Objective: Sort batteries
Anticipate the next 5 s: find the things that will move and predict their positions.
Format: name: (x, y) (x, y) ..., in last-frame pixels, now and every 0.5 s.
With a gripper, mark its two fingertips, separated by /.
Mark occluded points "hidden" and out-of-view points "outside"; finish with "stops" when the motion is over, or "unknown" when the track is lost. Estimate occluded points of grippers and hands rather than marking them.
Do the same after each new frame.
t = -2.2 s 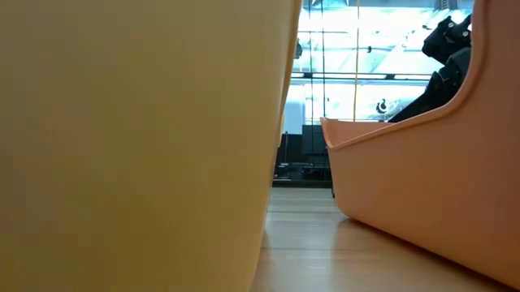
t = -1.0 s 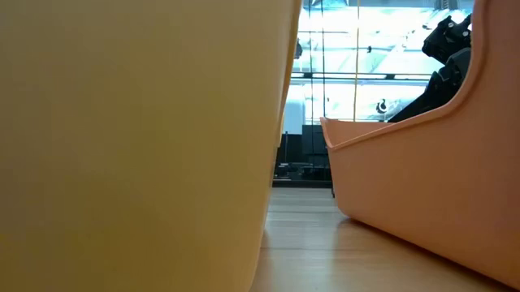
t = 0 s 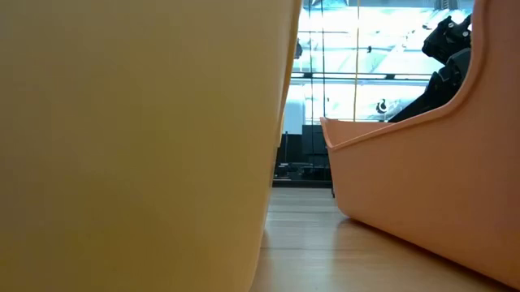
right gripper: (367, 141)/(374, 143) (368, 143)/(374, 145) (368, 145)/(374, 147) (368, 148)/(375, 149) (369, 149)/(375, 150) (370, 149)/(377, 151) (373, 150)/(379, 151) (375, 150)/(381, 152) (373, 148)/(380, 150) stops

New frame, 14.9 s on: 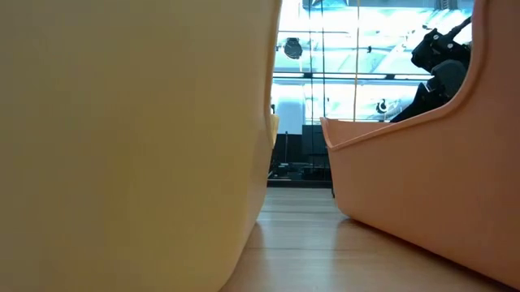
right gripper: (366, 146)/(372, 148) (366, 146)/(372, 148) (367, 146)/(373, 148) (364, 143)/(370, 144) (364, 143)/(370, 144) (365, 143)/(371, 145) (367, 145)/(373, 147) (369, 154)/(376, 155) (363, 155)/(369, 156) (354, 146)/(361, 148) (352, 143)/(359, 145)

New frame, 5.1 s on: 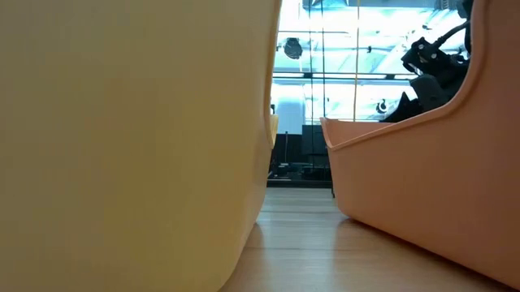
right gripper: (353, 144)/(359, 145) (355, 146)/(361, 148) (357, 148)/(363, 150) stops

